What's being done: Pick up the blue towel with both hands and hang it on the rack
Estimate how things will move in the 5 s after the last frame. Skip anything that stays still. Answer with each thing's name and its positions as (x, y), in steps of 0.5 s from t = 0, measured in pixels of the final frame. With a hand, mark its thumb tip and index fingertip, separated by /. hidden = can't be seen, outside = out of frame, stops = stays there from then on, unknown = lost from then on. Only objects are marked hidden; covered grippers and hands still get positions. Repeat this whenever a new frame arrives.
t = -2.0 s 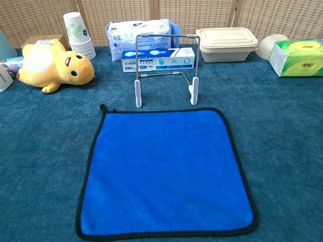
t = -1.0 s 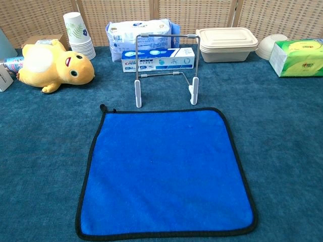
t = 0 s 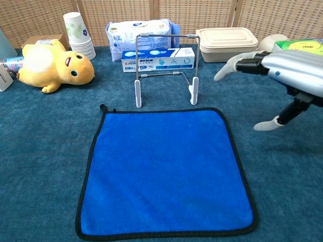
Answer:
blue towel: (166, 171) (166, 171) (166, 171) (166, 171) (166, 171) (166, 171) (164, 172) (161, 172) (159, 172) (159, 172) (156, 173)
right robot hand: (255, 128)/(216, 79) (243, 142)/(201, 101) (247, 150)/(205, 113) (248, 154)/(206, 118) (245, 155)/(203, 121) (238, 154)/(194, 121) (229, 154)/(186, 122) (217, 149)/(177, 116) (213, 144)/(172, 110) (226, 157)/(183, 124) (205, 158)/(162, 127)

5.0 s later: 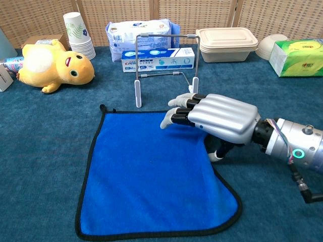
blue towel: (156, 173) (155, 173) (152, 172) (152, 172) (152, 171) (153, 171) (153, 170) (153, 170) (154, 169) (156, 169) (160, 167)
left robot hand: outside outside outside outside (11, 162)/(48, 125) (45, 158)/(78, 128) (65, 159)/(97, 131) (82, 164)/(113, 137) (92, 164)/(122, 139) (101, 162)/(126, 141) (116, 158)/(134, 143)
right robot hand: (205, 158)/(162, 127) (200, 154)/(181, 141) (198, 149)/(187, 144) (201, 149)/(190, 145) (203, 146)/(192, 142) (204, 146)/(193, 141) (204, 145)/(194, 140) (205, 144)/(195, 139) (207, 142)/(197, 137) (208, 142)/(197, 137) (209, 141)/(199, 136)

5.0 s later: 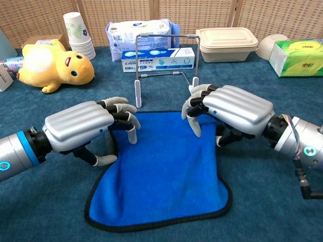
blue towel: (160, 167) (163, 167) (161, 167) (161, 167) (161, 166) (165, 165) (161, 162) (148, 134) (143, 101) (141, 84) (136, 73)
left robot hand: (116, 158)/(134, 143) (117, 149)/(132, 138) (90, 151)/(117, 121) (102, 157)/(129, 129) (109, 158)/(131, 136) (122, 151)/(124, 144) (112, 144)/(103, 135) (85, 114)/(74, 105) (64, 85)/(50, 76) (56, 63)/(41, 53) (53, 42)/(37, 31)
right robot hand: (209, 141)/(199, 136) (210, 140)/(200, 135) (207, 140)/(197, 135) (210, 139)/(200, 134) (212, 137)/(202, 132) (212, 134)/(202, 128) (210, 132)/(199, 126) (209, 110)/(197, 101) (225, 80)/(213, 67) (226, 66)/(212, 52) (213, 51)/(199, 38)

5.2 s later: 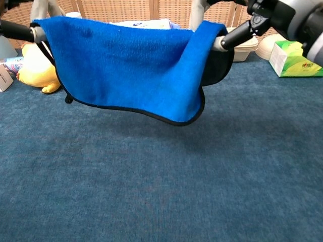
blue towel: (134, 68) (126, 43) (131, 20) (142, 4) (151, 4) (155, 15) (154, 28) (154, 36) (156, 40) (160, 39) (164, 37)
left robot hand: (51, 34)/(35, 23) (46, 13)/(34, 0) outside outside outside outside (110, 5)/(105, 0) (110, 8)/(104, 0) (109, 12)/(102, 0) (113, 12)/(105, 0) (117, 11)/(110, 0)
right robot hand: (208, 45)/(194, 32) (189, 21)/(176, 11) (183, 7)/(172, 0) outside outside outside (190, 11)/(184, 0) (192, 14)/(186, 2) (194, 17)/(188, 5) (199, 15)/(193, 4) (205, 13)/(199, 2)

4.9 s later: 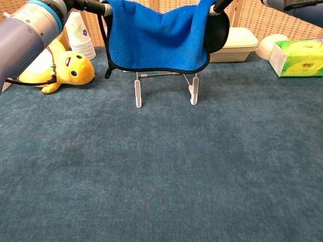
blue towel: (164, 37) (164, 37) (163, 39) (159, 46) (150, 60) (147, 64) (141, 66) (136, 66) (137, 66) (138, 67) (139, 68)
metal rack with white feet: (167, 71) (167, 71) (167, 71) (167, 71) (167, 71) (167, 71) (164, 71) (159, 73) stops
left robot hand: (117, 11)/(110, 0) (118, 11)/(110, 0) (117, 14)/(106, 1) (112, 21)/(103, 7) (98, 36)/(93, 17) (92, 43)/(90, 0) (85, 50)/(95, 2) (79, 49)/(97, 2) (81, 47)/(98, 1) (83, 52)/(104, 3) (85, 58)/(104, 17)
right robot hand: (204, 13)/(198, 2) (206, 14)/(200, 2) (206, 17)/(200, 6) (208, 26)/(196, 10) (212, 43)/(188, 10) (219, 46)/(188, 9) (225, 47)/(191, 10) (231, 47)/(194, 11) (235, 47)/(197, 10) (235, 47)/(198, 9) (236, 47)/(200, 8)

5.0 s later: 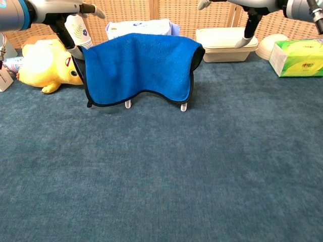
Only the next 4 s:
blue towel: (139, 68) (142, 68) (144, 69) (147, 70) stops
left robot hand: (84, 58)/(104, 17) (92, 57)/(110, 16) (88, 60)/(108, 22) (68, 53)/(89, 12) (45, 37)/(63, 0) outside outside outside outside
right robot hand: (236, 47)/(199, 9) (238, 46)/(201, 7) (238, 46)/(201, 7) (237, 46)/(202, 6) (250, 39)/(221, 0) (279, 32)/(255, 0) outside outside outside

